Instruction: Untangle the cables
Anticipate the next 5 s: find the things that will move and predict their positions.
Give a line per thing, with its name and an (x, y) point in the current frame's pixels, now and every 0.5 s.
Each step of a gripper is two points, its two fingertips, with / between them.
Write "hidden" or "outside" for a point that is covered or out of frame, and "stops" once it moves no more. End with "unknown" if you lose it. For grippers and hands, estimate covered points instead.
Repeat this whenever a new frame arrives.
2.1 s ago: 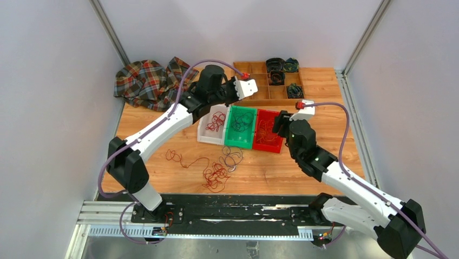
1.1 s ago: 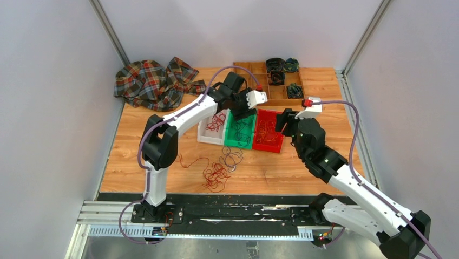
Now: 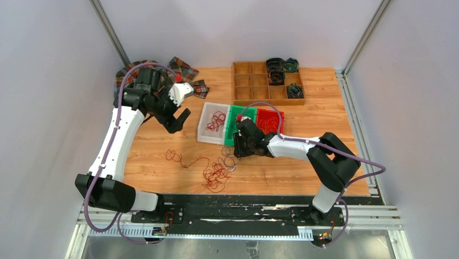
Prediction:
thin dark cable: (229, 159) (225, 148) (234, 139) (242, 130) (242, 132) (242, 132) (242, 131) (242, 131) (242, 131) (242, 131) hidden
long red cable: (199, 167) (199, 167) (199, 167) (199, 167) (199, 167) (199, 167) (199, 167) (199, 167) (200, 167) (201, 164) (204, 140)
short red cable: (216, 175) (216, 175) (216, 175) (216, 175) (216, 175) (216, 175) (216, 175) (216, 175) (216, 175) (215, 173) (207, 152)
robot's left gripper: (169, 113)/(182, 128) (165, 110)/(178, 127) (163, 108)/(176, 125) (162, 107)/(176, 124) (161, 107)/(175, 124) (161, 106)/(175, 124) (167, 108)/(179, 126) (191, 144)/(194, 161) (194, 153)/(197, 167) (191, 155)/(191, 155) (190, 110)/(190, 110)
robot's right gripper: (235, 154)/(240, 152) (233, 132)/(233, 132) (240, 93)/(240, 93) (251, 102)/(251, 102) (246, 117)/(247, 117) (242, 120)/(247, 118) (238, 106)/(254, 100) (251, 118)/(266, 114) (256, 120)/(268, 118) (255, 119)/(267, 117) (216, 134)/(229, 124)

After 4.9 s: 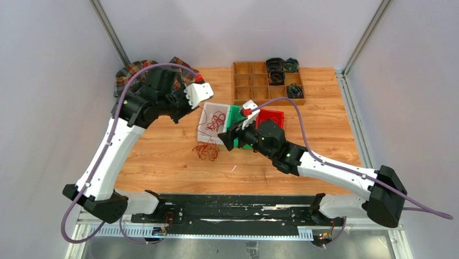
long red cable: (205, 141) (198, 135) (197, 130) (172, 100) (122, 84) (129, 87) (152, 75) (182, 111) (213, 144) (216, 148) (216, 149)
short red cable: (207, 152) (203, 152) (210, 164) (209, 155) (154, 142) (154, 155) hidden (196, 148) (219, 155) (222, 158) (221, 159)
robot's left gripper: (190, 110)/(190, 110) (185, 106)/(185, 106) (173, 88)/(173, 88) (143, 42)/(143, 42) outside (92, 1)/(92, 2) (124, 23)/(124, 23) (148, 59)/(158, 65) (182, 111)/(193, 128) (199, 124)/(209, 143) (194, 118)/(198, 123)
robot's right gripper: (218, 134)/(232, 124) (193, 135)/(206, 121) (189, 137)/(200, 126) (189, 144)/(198, 136) (203, 162)/(210, 155) (184, 140)/(196, 127) (178, 128)/(181, 124) (186, 120)/(186, 120) (196, 121)/(196, 120) (197, 116)/(198, 116) (199, 117)/(200, 117)

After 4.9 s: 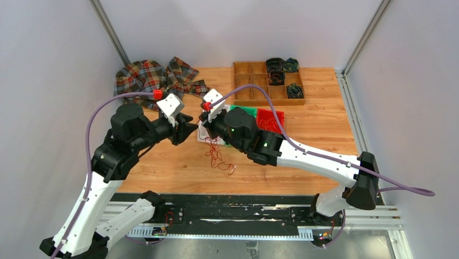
long red cable: (216, 150) (217, 149) (214, 151) (194, 143) (192, 149) (182, 129) (172, 108) (182, 109) (209, 92) (218, 99) (216, 107)
short red cable: (221, 160) (221, 153) (218, 149) (205, 146) (209, 154) (211, 157) (214, 160) (225, 158) (243, 158) (253, 158) (254, 159)
robot's left gripper: (194, 119)/(199, 125) (193, 113)/(201, 123) (199, 117)/(201, 120) (193, 114)/(193, 114) (187, 111)/(188, 111) (171, 92)/(172, 92) (146, 51)/(146, 51) (159, 43)/(159, 44) (205, 54)/(205, 54) (212, 61)/(212, 61) (199, 68)/(199, 68)
robot's right gripper: (199, 117)/(200, 116) (200, 119)/(201, 119) (200, 123)/(200, 123) (196, 126)/(198, 124) (197, 140)/(198, 139) (204, 148)/(205, 147) (211, 157)/(211, 156) (219, 155)/(220, 154) (241, 146)/(241, 146) (251, 147)/(251, 147) (252, 148)/(252, 148)

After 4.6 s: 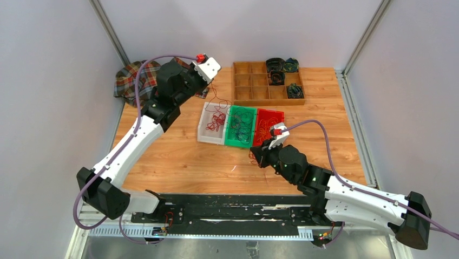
long red cable: (218, 104) (215, 108) (212, 112) (215, 117) (214, 121) stops
short red cable: (255, 158) (254, 159) (254, 160) (254, 161) (255, 161) (255, 160) (252, 154) (237, 142) (225, 141) (216, 133) (215, 120)
robot's left gripper: (211, 70)/(211, 70) (196, 71)/(196, 71) (206, 85)/(206, 85) (227, 93)/(227, 93) (216, 96)/(216, 96) (219, 109)/(219, 109) (207, 104)/(218, 120) (208, 111)/(215, 133) (218, 128)/(219, 130) (210, 119)/(210, 119) (210, 105)/(210, 105)
robot's right gripper: (252, 147)/(252, 147) (252, 148)/(252, 148) (252, 149)/(252, 149) (254, 150)/(255, 150) (254, 149)/(255, 149) (253, 150)/(254, 150) (249, 141)/(250, 141) (232, 128)/(233, 128) (215, 125)/(215, 125) (224, 123)/(226, 121) (235, 127)/(247, 121)

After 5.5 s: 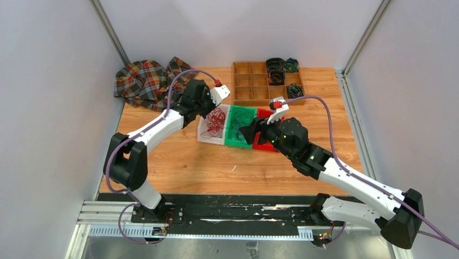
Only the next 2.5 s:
robot's left gripper: (210, 106)/(210, 106) (206, 97)/(213, 108) (175, 74)/(194, 87) (160, 128)/(178, 133) (162, 127)/(180, 131) (164, 129)/(183, 133)
robot's right gripper: (241, 127)/(254, 123) (245, 127)/(261, 123) (253, 127)/(271, 124) (311, 129)/(332, 136) (325, 139)/(343, 148) (314, 133)/(332, 138)

